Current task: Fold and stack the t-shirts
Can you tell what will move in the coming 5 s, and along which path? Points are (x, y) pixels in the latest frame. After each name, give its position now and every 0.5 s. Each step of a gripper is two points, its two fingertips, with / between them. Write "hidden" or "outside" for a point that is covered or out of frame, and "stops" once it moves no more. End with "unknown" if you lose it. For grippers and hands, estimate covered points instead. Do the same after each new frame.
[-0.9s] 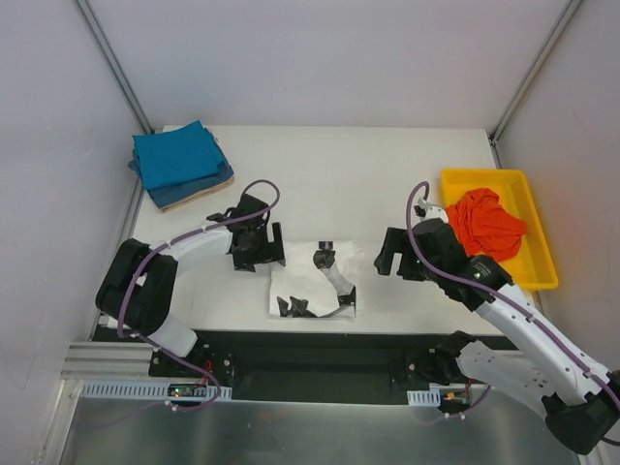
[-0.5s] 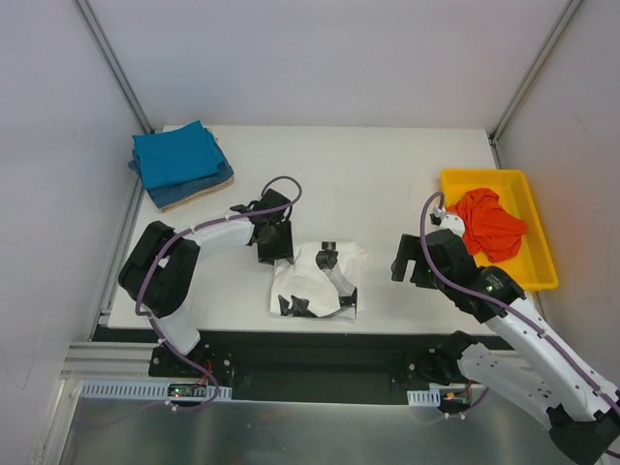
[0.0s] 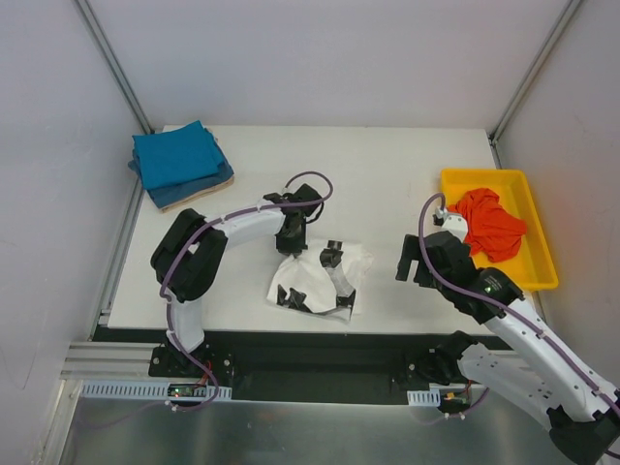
white t-shirt with black print: (319, 280) (275, 230) (231, 174) (211, 158) (201, 144) (185, 127) (179, 131) (177, 138) (174, 146) (171, 153) (170, 154)
robot's left gripper: (290, 254)/(291, 254) (247, 201)/(249, 201) (207, 148)/(208, 148) (192, 124)/(193, 124) (182, 113)/(184, 113) (164, 98)/(165, 98) (160, 106)/(161, 106) (150, 119)/(151, 119) (143, 130)/(150, 129) (133, 131)/(165, 129) (187, 135)/(223, 131)
robot's right gripper: (401, 265)/(436, 269) (410, 260)/(446, 266) (422, 259)/(459, 267) (427, 258)/(464, 267) (429, 258)/(466, 268) (431, 259)/(468, 269) (432, 259)/(468, 268) (430, 261)/(466, 268) (428, 257)/(464, 265) stops

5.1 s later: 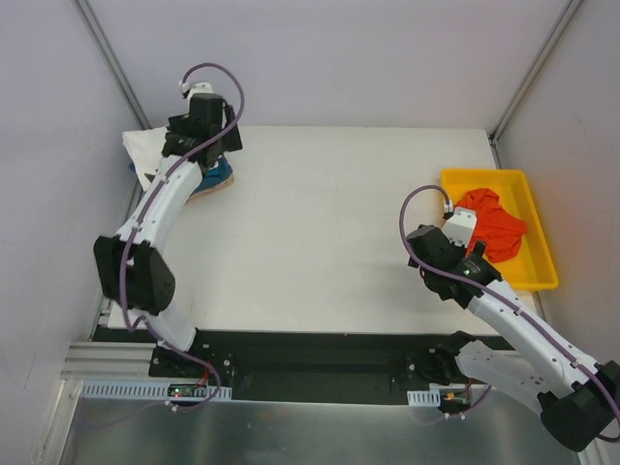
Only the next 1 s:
robot's left gripper: (192, 146)/(228, 139) (218, 243)/(250, 230) (201, 270)/(232, 257)
robot's right gripper: (426, 253)/(462, 264) (408, 260)/(443, 267) (383, 268)/(415, 273)

